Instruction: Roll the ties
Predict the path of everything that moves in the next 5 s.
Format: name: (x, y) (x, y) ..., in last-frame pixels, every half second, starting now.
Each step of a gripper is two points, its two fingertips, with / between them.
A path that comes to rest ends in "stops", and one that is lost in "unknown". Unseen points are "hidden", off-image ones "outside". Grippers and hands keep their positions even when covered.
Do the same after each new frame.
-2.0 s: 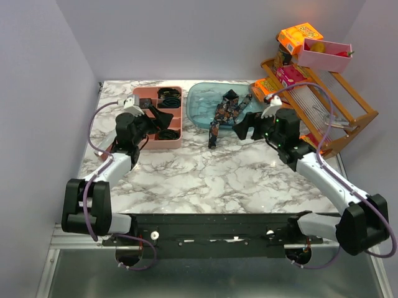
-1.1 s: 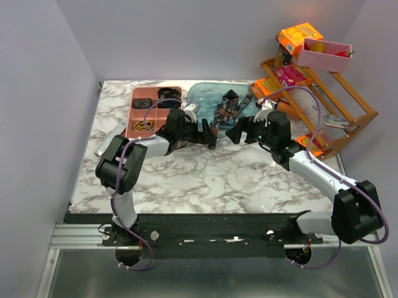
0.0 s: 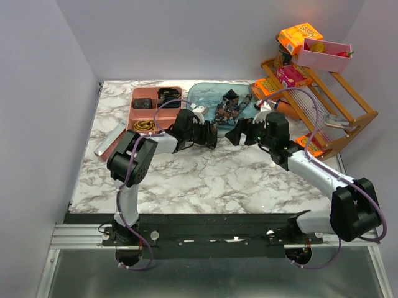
dark floral tie: (226, 113) (226, 114) (225, 114) (223, 114) (223, 114) (224, 111) (224, 110) (225, 109) (223, 110) (219, 112) (213, 115)
robot's left gripper: (212, 138)/(217, 140) (211, 147)/(216, 149) (207, 152)/(213, 154) (207, 151)/(213, 153) (198, 145)/(213, 150) (184, 114)/(200, 116) (204, 111)/(213, 120) (211, 111)/(218, 118) (217, 113)/(217, 113) (207, 108)/(207, 108) (186, 130)/(186, 130)
robot's right gripper: (226, 134)/(241, 131) (221, 139)/(234, 138) (213, 137)/(222, 139) (205, 140)/(210, 141) (206, 136)/(206, 136) (213, 103)/(213, 103) (218, 93)/(218, 93) (217, 94)/(217, 94) (217, 95)/(217, 95) (216, 107)/(221, 109) (216, 122)/(225, 126)

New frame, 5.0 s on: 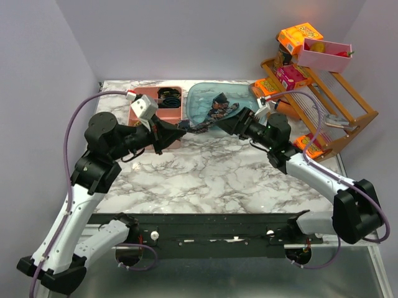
dark floral tie: (213, 115) (196, 130) (194, 136) (193, 145) (185, 146) (189, 142) (212, 155) (224, 173) (221, 185) (216, 183) (217, 179)
robot's left gripper: (186, 130)/(186, 130) (177, 147)/(177, 147) (174, 160)/(174, 160) (172, 168)/(172, 168) (168, 171)/(168, 171) (168, 170)/(168, 170) (183, 149)/(183, 149) (195, 148)/(195, 148) (191, 159)/(191, 159) (185, 160)/(185, 160) (181, 161)/(181, 161)
robot's right gripper: (216, 122)/(225, 126) (208, 132)/(216, 139) (196, 134)/(203, 143) (193, 133)/(200, 142) (192, 128)/(192, 128) (195, 116)/(195, 116) (229, 115)/(229, 115) (253, 150)/(253, 150) (253, 173)/(254, 173) (246, 175)/(258, 182) (242, 171)/(256, 175)

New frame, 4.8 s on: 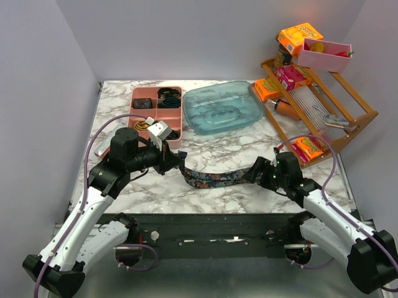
dark floral tie: (215, 178) (220, 179) (221, 178) (219, 176) (218, 173) (215, 173) (209, 174) (208, 174) (217, 174) (223, 174) (226, 173)
robot's left gripper: (183, 160)/(183, 160) (177, 164)/(177, 164) (170, 166)/(170, 166) (157, 179)/(157, 179) (150, 181)/(150, 181) (142, 178)/(146, 178) (130, 165)/(150, 168) (153, 165)/(159, 165) (178, 184)/(178, 184) (182, 183)/(182, 183) (185, 179)/(185, 179)
robot's right gripper: (243, 176)/(257, 182) (234, 168)/(238, 168) (219, 177)/(219, 177) (223, 178)/(223, 178) (228, 174)/(228, 174) (230, 175)/(230, 175) (215, 176)/(225, 170) (194, 170)/(206, 159) (186, 155)/(192, 151) (191, 160)/(191, 160) (191, 168)/(191, 168)

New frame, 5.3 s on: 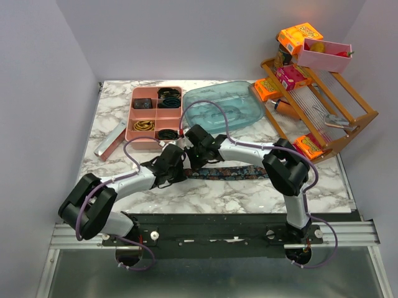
robot's left gripper: (186, 178)/(186, 178) (175, 182)/(180, 181) (150, 173)/(163, 166) (131, 179)/(142, 169) (127, 182)/(136, 172) (134, 176)/(139, 169) (136, 173)/(138, 171) (137, 171)/(139, 169) (133, 170)/(140, 164) (131, 170)/(138, 164) (129, 172)/(134, 167)
robot's right gripper: (192, 168)/(192, 168) (193, 162)/(193, 162) (184, 170)/(184, 170) (184, 172)/(184, 172) (184, 173)/(184, 173) (185, 173)/(185, 173) (175, 164)/(175, 164) (156, 165)/(156, 165) (150, 168)/(150, 168) (147, 172)/(147, 172) (148, 172)/(148, 172)

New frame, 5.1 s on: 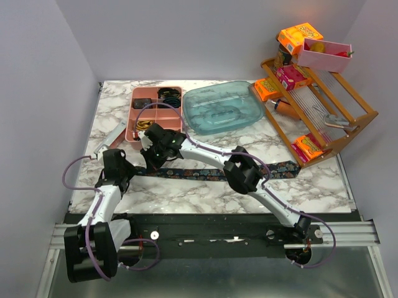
robot's left gripper: (130, 171)/(134, 167) (132, 168)/(137, 164) (134, 170)/(137, 167) (134, 168)/(136, 166) (132, 170)/(136, 166) (134, 169)/(137, 167) (139, 164)/(139, 164) (145, 163)/(145, 163) (149, 161)/(149, 161) (150, 163)/(150, 163) (147, 166)/(147, 166)
robot's right gripper: (148, 172)/(148, 172) (148, 172)/(148, 172) (148, 172)/(148, 172) (148, 172)/(148, 172) (149, 171)/(149, 171) (149, 171)/(149, 171) (149, 172)/(149, 172) (149, 172)/(149, 172) (149, 170)/(149, 170) (153, 167)/(153, 167) (157, 166)/(157, 166)

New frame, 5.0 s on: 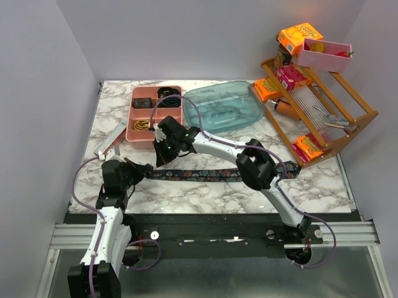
robot's right gripper: (157, 166)/(157, 166) (150, 166)/(150, 166) (145, 168)/(145, 168) (145, 172)/(145, 172) (154, 170)/(154, 170) (155, 169)/(155, 169) (152, 183)/(152, 183) (151, 177)/(151, 177) (152, 180)/(152, 180) (152, 179)/(152, 179) (155, 177)/(155, 177)

